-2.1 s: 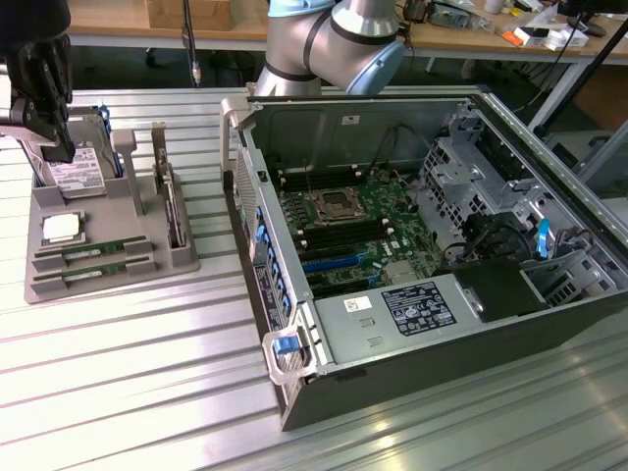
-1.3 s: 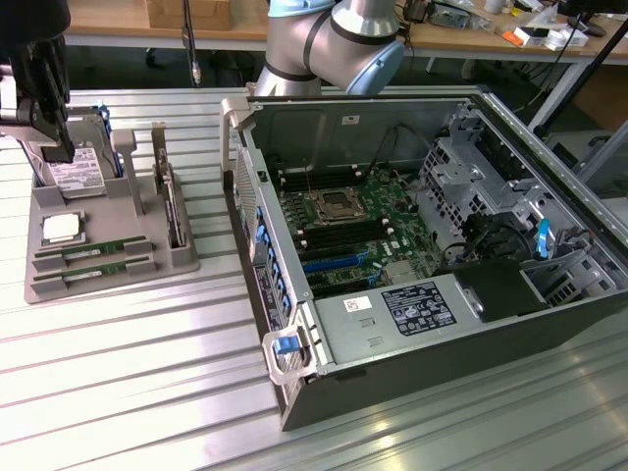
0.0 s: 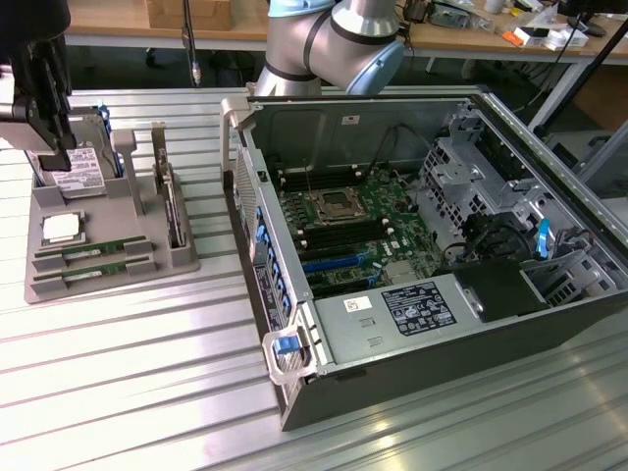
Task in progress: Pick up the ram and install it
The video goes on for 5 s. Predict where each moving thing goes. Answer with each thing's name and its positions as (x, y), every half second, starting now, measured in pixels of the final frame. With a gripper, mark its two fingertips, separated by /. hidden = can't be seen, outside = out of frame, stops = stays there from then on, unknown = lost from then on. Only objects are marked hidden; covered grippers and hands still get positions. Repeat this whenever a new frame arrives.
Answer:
gripper: (64, 147)/(59, 166) (66, 151)/(61, 170) (68, 155)/(63, 174) (69, 158)/(65, 177) (70, 161)/(66, 180) (72, 164)/(68, 183) (73, 167)/(69, 186) (74, 169)/(70, 188) (74, 170)/(70, 189) stops

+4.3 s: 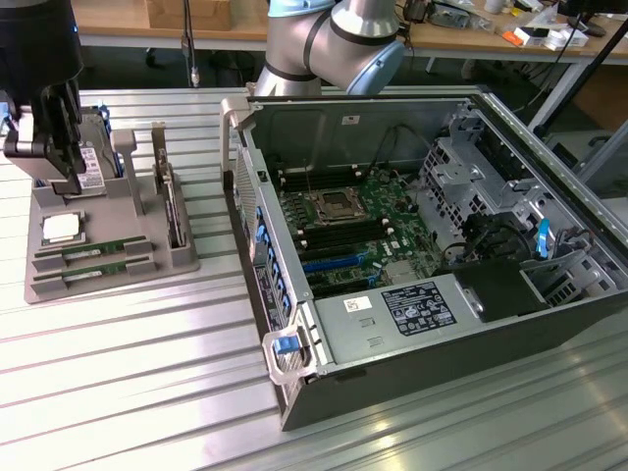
gripper: (75, 171)/(71, 190) (75, 173)/(71, 192) (76, 175)/(72, 193) (76, 176)/(73, 195) (77, 178)/(73, 197) (78, 181)/(75, 199) (79, 182)/(75, 201) (80, 184)/(76, 203) (80, 186)/(77, 205) (81, 188)/(78, 207) (82, 191)/(79, 210)

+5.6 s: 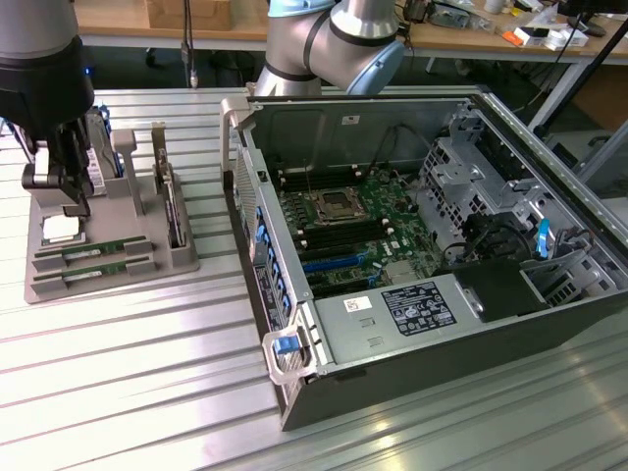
gripper: (83, 193)/(80, 212) (84, 195)/(81, 214) (85, 197)/(81, 216) (86, 200)/(83, 218) (86, 201)/(83, 220) (87, 204)/(84, 222) (88, 206)/(85, 225) (89, 208)/(86, 226) (90, 210)/(87, 228) stops

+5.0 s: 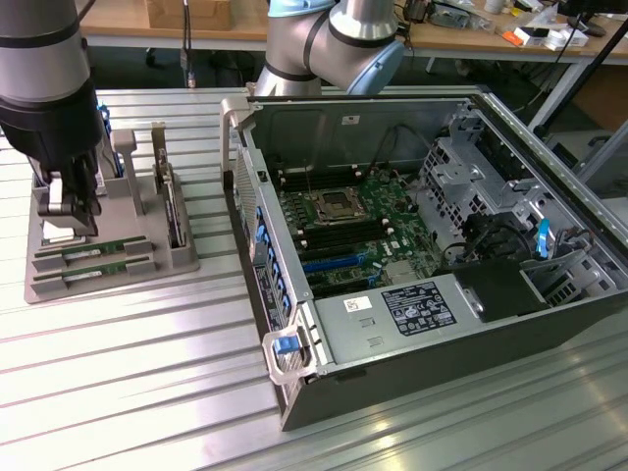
gripper: (91, 213)/(88, 232) (91, 215)/(89, 233) (92, 217)/(90, 235) (93, 218)/(90, 236) (93, 219)/(91, 237) (94, 221)/(91, 239) (94, 223)/(92, 241) (95, 224)/(93, 242) (95, 225)/(93, 243) stops

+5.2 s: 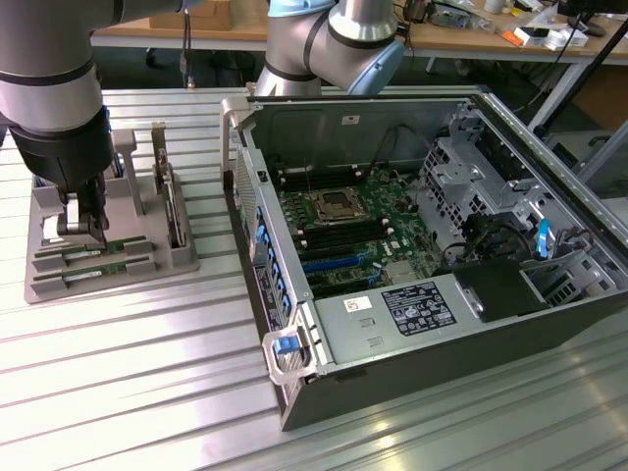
gripper: (99, 228)/(98, 246) (101, 233)/(100, 250) (102, 236)/(102, 253) (103, 238)/(102, 255) (104, 239)/(103, 256) (104, 240)/(103, 258) (105, 242)/(104, 259) (105, 243)/(105, 260) (106, 244)/(106, 262) (105, 249)/(106, 266) (103, 252)/(104, 269)

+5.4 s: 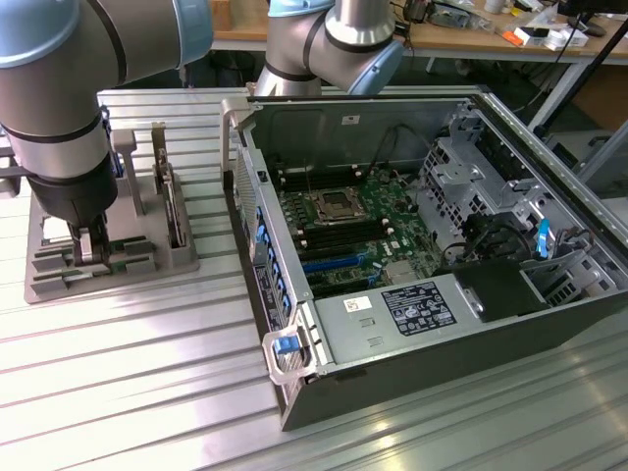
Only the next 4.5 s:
gripper: (102, 255)/(103, 272) (101, 257)/(103, 273) (102, 261)/(103, 270) (102, 265)/(102, 266) (102, 265)/(102, 266) (102, 265)/(102, 266) (101, 263)/(101, 264) (100, 261)/(100, 262) (99, 257)/(99, 258) (97, 254)/(98, 255)

